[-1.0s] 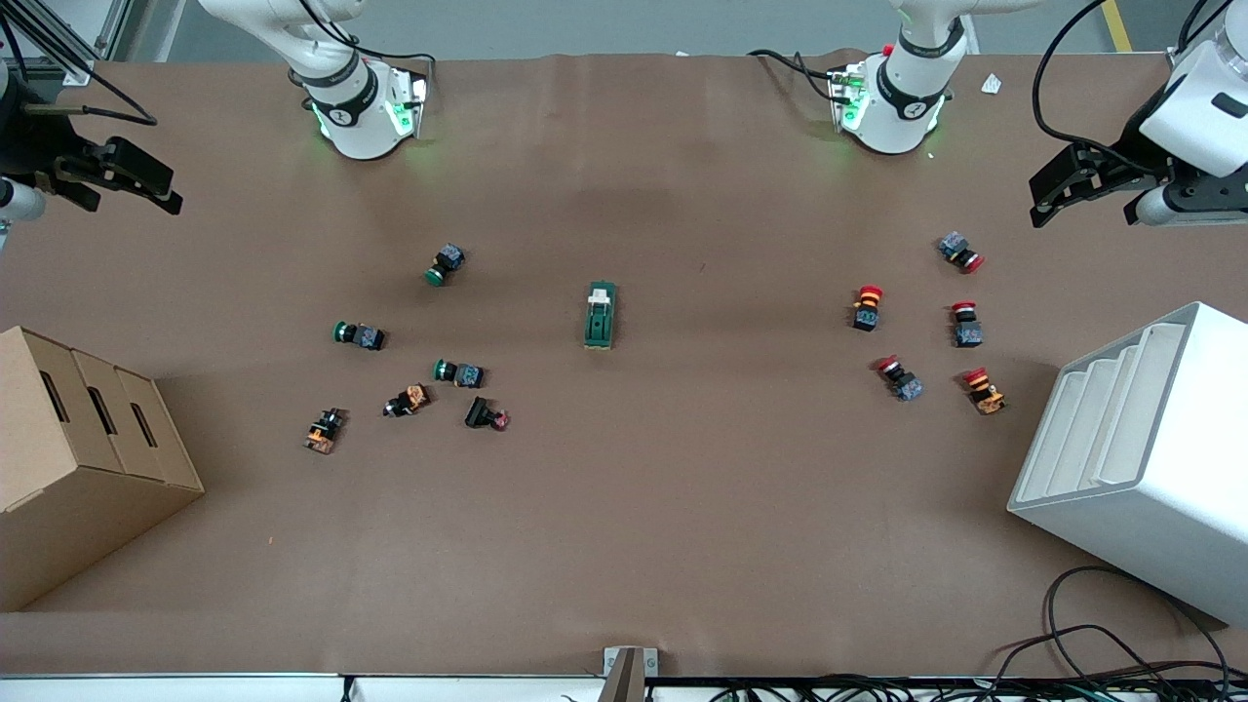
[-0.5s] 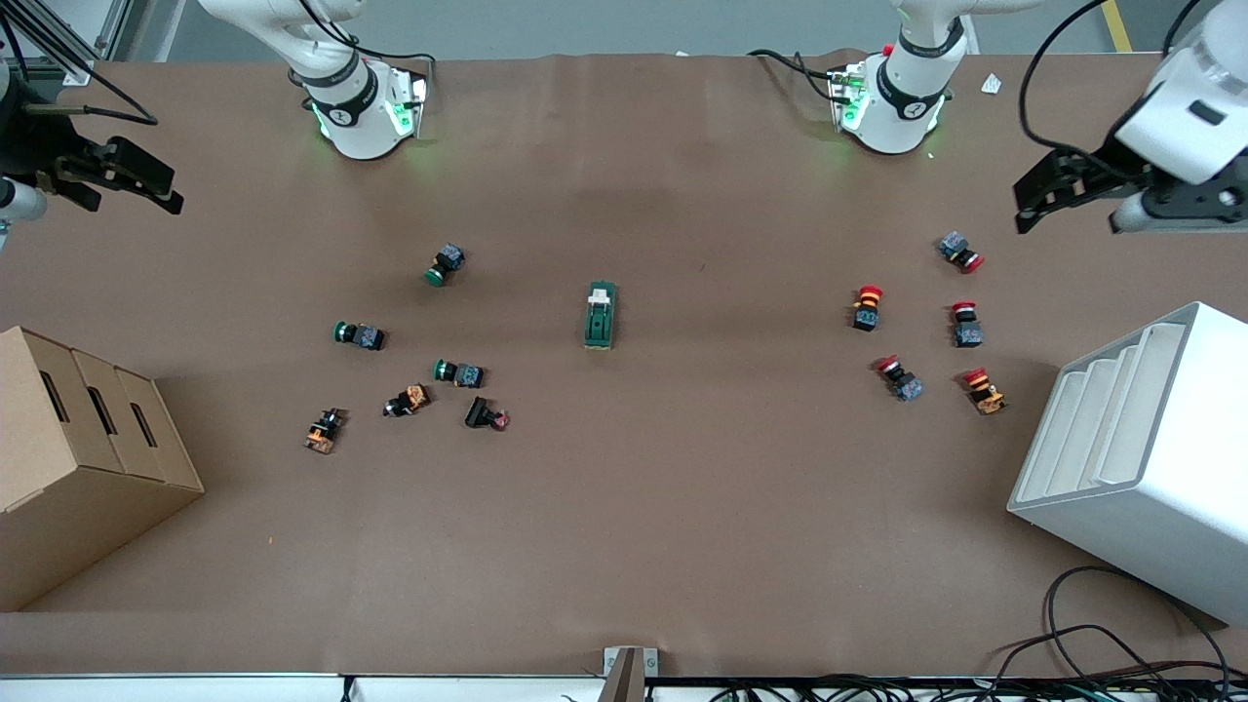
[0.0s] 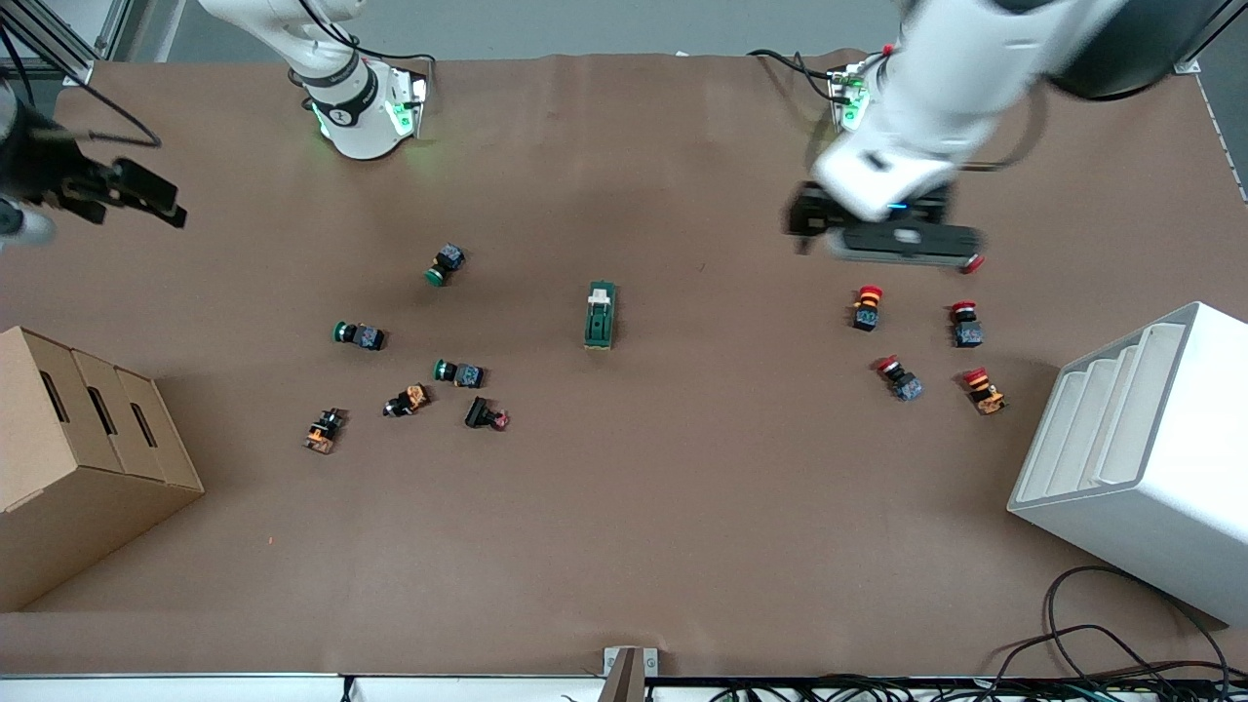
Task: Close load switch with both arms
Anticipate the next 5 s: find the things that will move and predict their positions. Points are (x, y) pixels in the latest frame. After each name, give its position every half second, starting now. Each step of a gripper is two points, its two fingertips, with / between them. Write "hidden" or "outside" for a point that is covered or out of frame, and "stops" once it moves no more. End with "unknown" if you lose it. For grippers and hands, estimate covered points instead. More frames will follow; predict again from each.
robot's left gripper: (807, 248)/(883, 253) (643, 246)/(708, 240) (570, 240)/(626, 229) (559, 235)/(609, 225) (572, 250)/(620, 244) (575, 269)/(622, 269) stops
robot's right gripper: (107, 217)/(181, 220) (152, 292)/(219, 297) (266, 307)/(327, 319) (462, 320)/(509, 348) (562, 317)/(597, 352) (577, 290)/(608, 327) (594, 280)/(623, 316) (600, 284)/(629, 319) (600, 291)/(629, 328) (594, 314)/(623, 351) (601, 327)/(630, 363)

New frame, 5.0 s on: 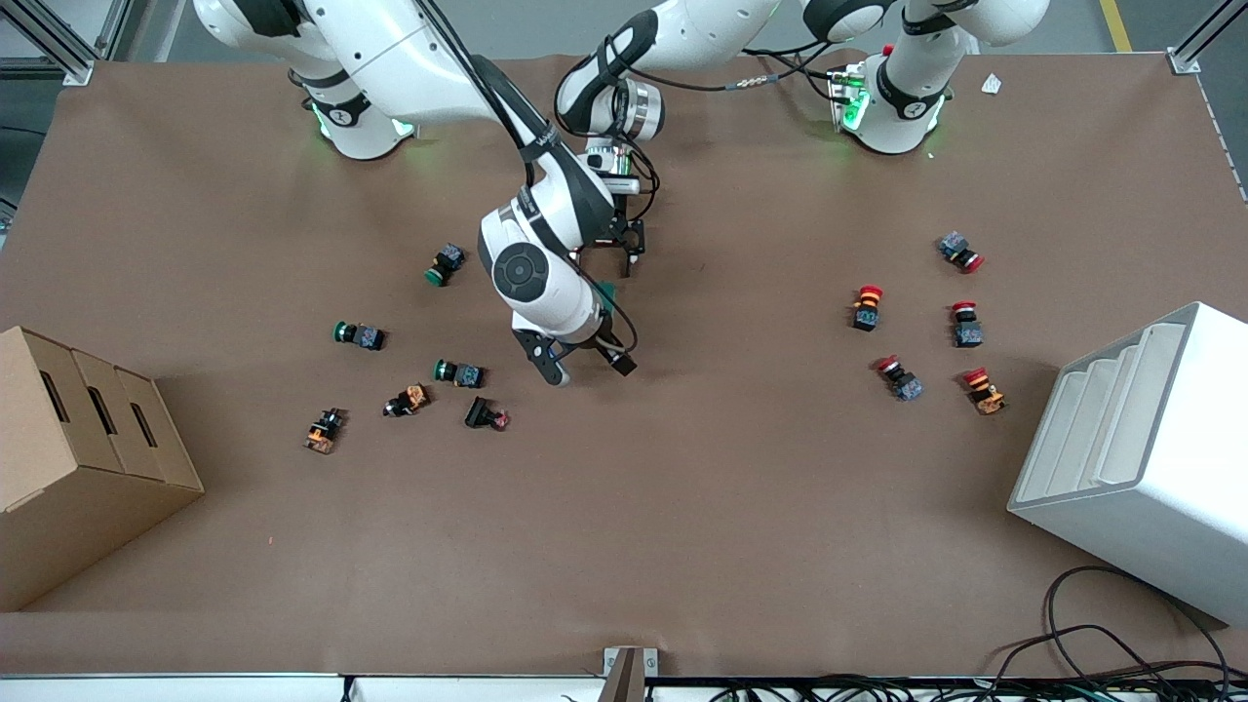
robot's left gripper: (578, 274)/(625, 277) (579, 278)/(626, 280) (579, 278)/(626, 280) (576, 280)/(623, 282) (582, 276)/(630, 272) (570, 248)/(623, 234) (637, 276)/(703, 252) (799, 324)/(873, 294) (926, 327)/(1005, 307) (1035, 266)/(1120, 262) (1039, 220)/(1124, 226)
robot's right gripper: (600, 325)/(630, 362) (599, 330)/(630, 365) (541, 359)/(578, 395) (364, 381)/(420, 396) (229, 360)/(294, 365) (136, 336)/(203, 339) (138, 333)/(207, 334) (147, 316)/(214, 319) (117, 280)/(188, 283) (121, 224)/(191, 226) (113, 218)/(184, 221)

